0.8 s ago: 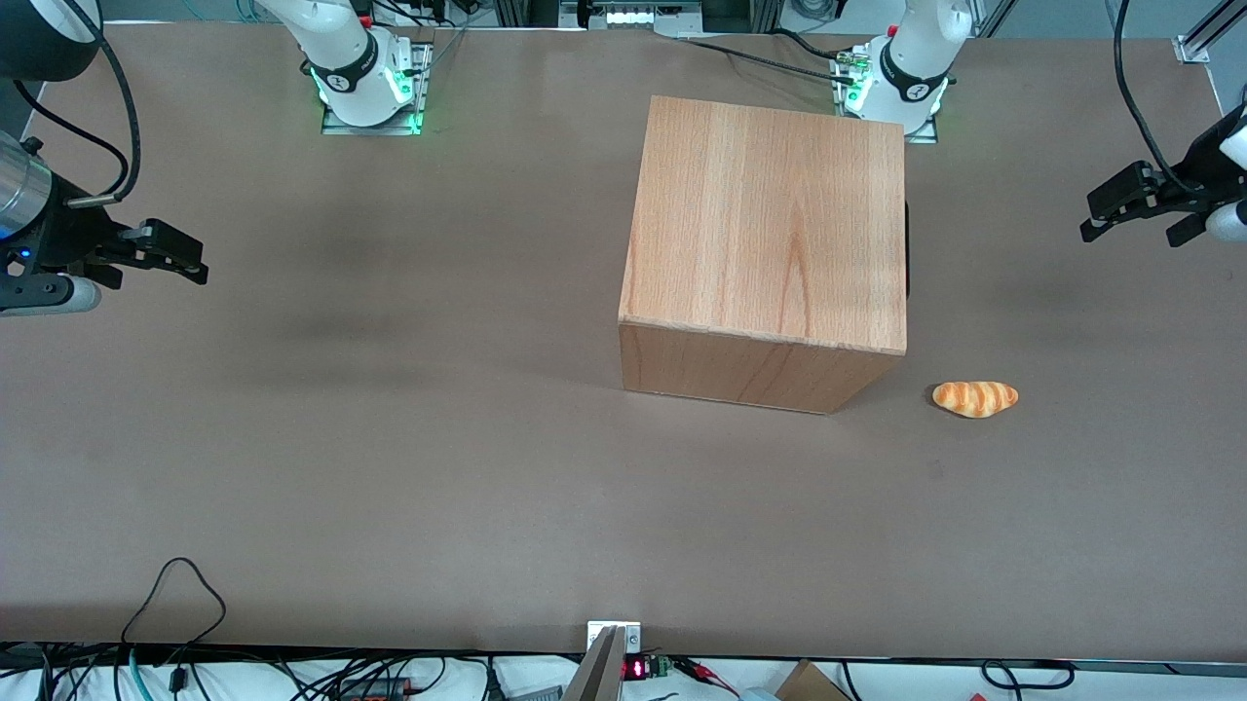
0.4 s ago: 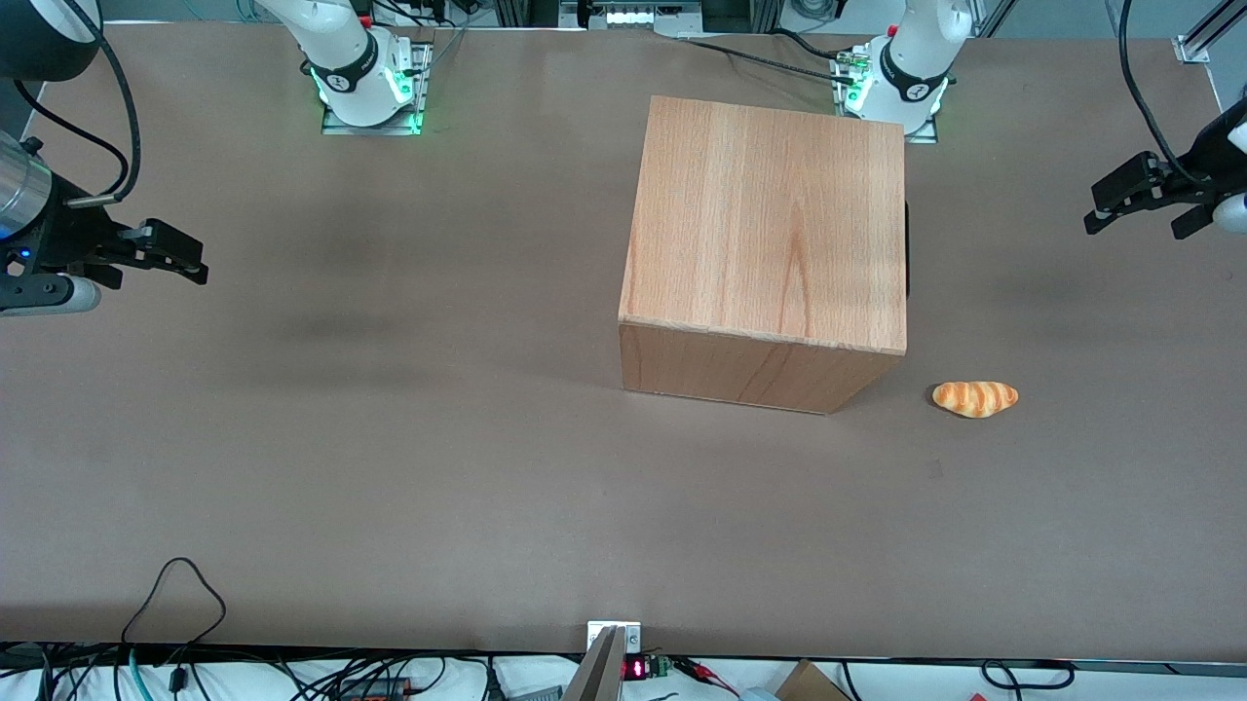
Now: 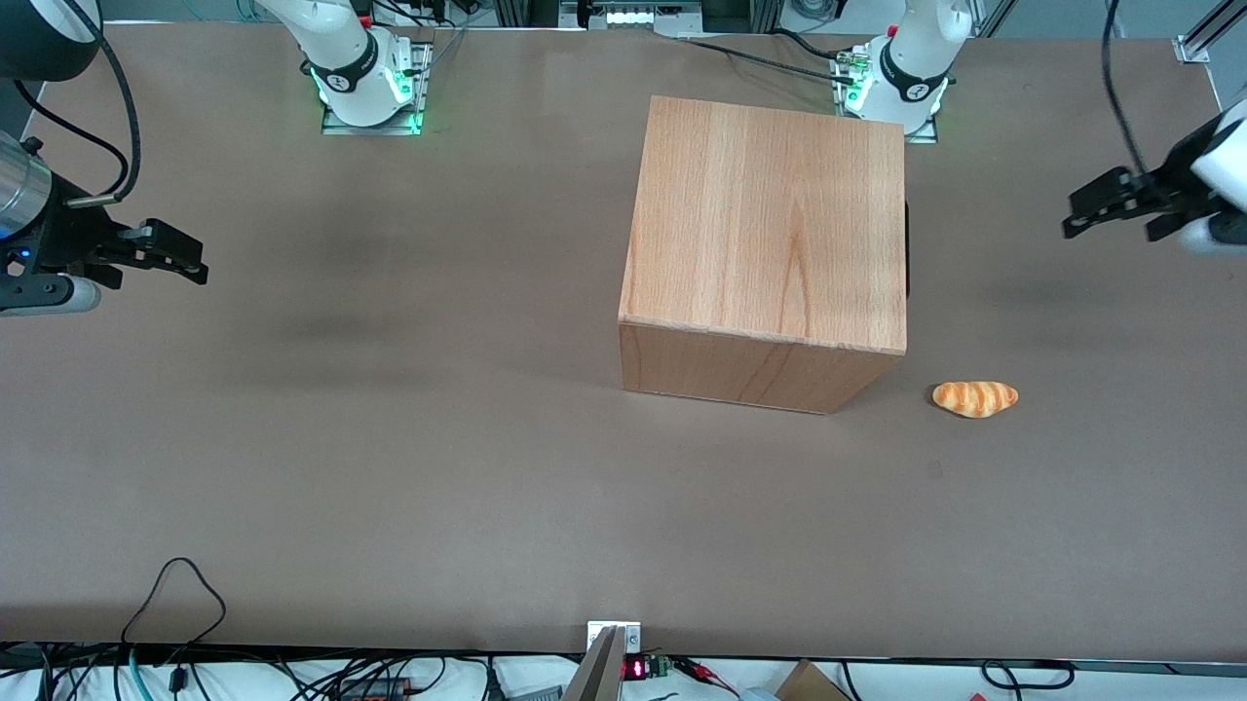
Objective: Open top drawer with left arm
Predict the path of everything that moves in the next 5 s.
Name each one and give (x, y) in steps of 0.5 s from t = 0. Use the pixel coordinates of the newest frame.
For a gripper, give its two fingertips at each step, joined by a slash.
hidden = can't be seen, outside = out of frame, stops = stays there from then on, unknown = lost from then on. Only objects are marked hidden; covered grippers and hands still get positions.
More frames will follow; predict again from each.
right gripper: (1064, 232)/(1072, 197) (980, 253)/(987, 225) (933, 264)/(938, 239) (914, 266)/(918, 242) (902, 267)/(906, 243) (903, 267)/(907, 243) (904, 268)/(908, 245) (904, 269)/(908, 245) (904, 267)/(906, 251) (904, 265)/(906, 253) (925, 270)/(927, 258)

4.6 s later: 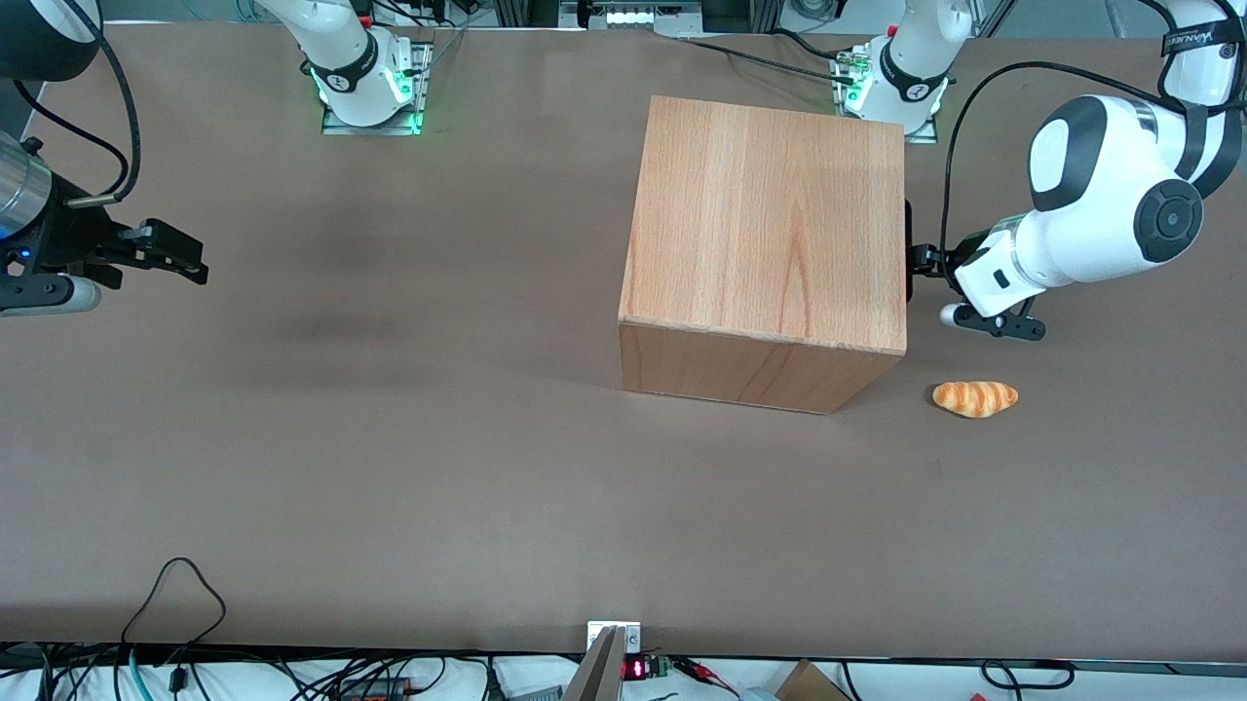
wooden top drawer with black handle: (787, 255) (811, 256) (835, 258) (861, 260) (889, 263) (912, 265) stops
right gripper: (904, 265)/(906, 253) (928, 270)/(930, 259) (952, 276)/(954, 264) (978, 281)/(980, 269) (1007, 283)/(1009, 271) (1034, 283)/(1036, 271) (1046, 280)/(1052, 262) (1059, 276)/(1068, 253) (1066, 270)/(1077, 242) (1059, 255)/(1066, 222) (1069, 240)/(1076, 204)

